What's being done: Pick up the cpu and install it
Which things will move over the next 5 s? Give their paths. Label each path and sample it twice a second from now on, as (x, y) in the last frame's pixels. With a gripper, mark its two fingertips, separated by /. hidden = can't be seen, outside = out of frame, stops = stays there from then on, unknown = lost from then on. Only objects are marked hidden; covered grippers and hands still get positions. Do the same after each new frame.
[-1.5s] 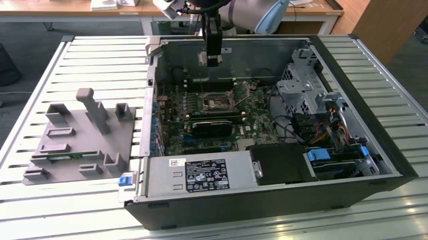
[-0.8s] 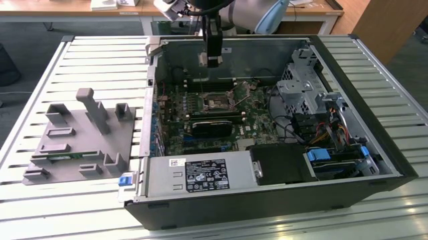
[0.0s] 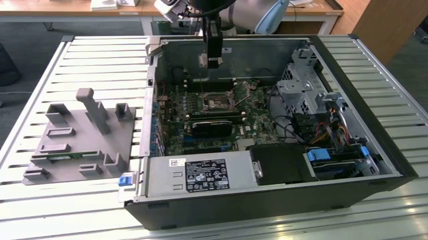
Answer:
square silver CPU: (211, 60) (211, 61) (211, 61) (212, 62) (213, 63) (213, 64) (213, 66) stops

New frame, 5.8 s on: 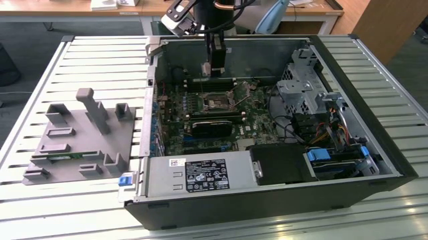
square silver CPU: (213, 69) (213, 69) (214, 70) (214, 70) (214, 71) (215, 71) (216, 72) (217, 74) (217, 76) (217, 78) (218, 80)
gripper: (215, 80)/(213, 68) (215, 81)/(213, 68) (215, 81)/(213, 69) (215, 82)/(213, 69) (216, 82)/(213, 69) (218, 82)/(215, 70) (218, 83)/(215, 71) (218, 85)/(215, 73) (218, 88)/(215, 75) (218, 89)/(216, 77) (218, 91)/(216, 79)

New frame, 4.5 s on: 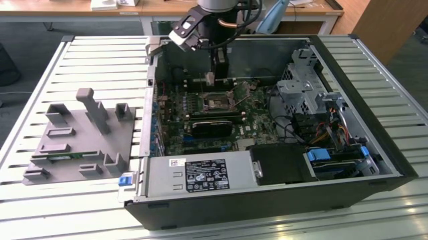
square silver CPU: (217, 78) (218, 80) (218, 82) (218, 84) (218, 85) (219, 86) (219, 88) (219, 91) (219, 92) (219, 94) (219, 96)
gripper: (218, 89)/(216, 77) (218, 91)/(216, 79) (219, 93)/(216, 81) (219, 95)/(216, 83) (219, 96)/(217, 84) (219, 98)/(217, 86) (220, 100)/(217, 88) (221, 101)/(218, 89) (221, 103)/(218, 91) stops

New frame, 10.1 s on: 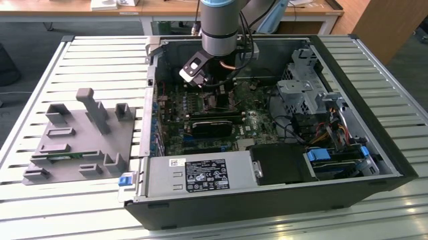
gripper: (219, 112)/(217, 99) (219, 112)/(217, 99) (219, 111)/(217, 98) (219, 110)/(217, 96) (219, 107)/(217, 97) (219, 105)/(218, 99) (218, 102)/(218, 102) stops

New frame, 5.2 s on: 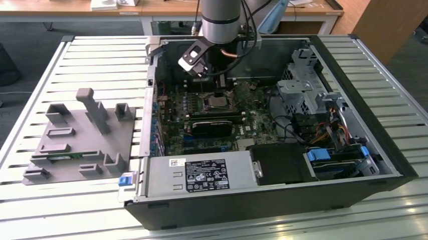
gripper: (218, 99)/(218, 99) (218, 99)/(218, 99) (218, 98)/(218, 98) (218, 98)/(218, 98) (219, 97)/(219, 97) (219, 97)/(219, 97) (219, 97)/(219, 96) (219, 96)/(219, 96) (219, 93)/(219, 93) (219, 90)/(219, 89) (219, 88)/(219, 88)

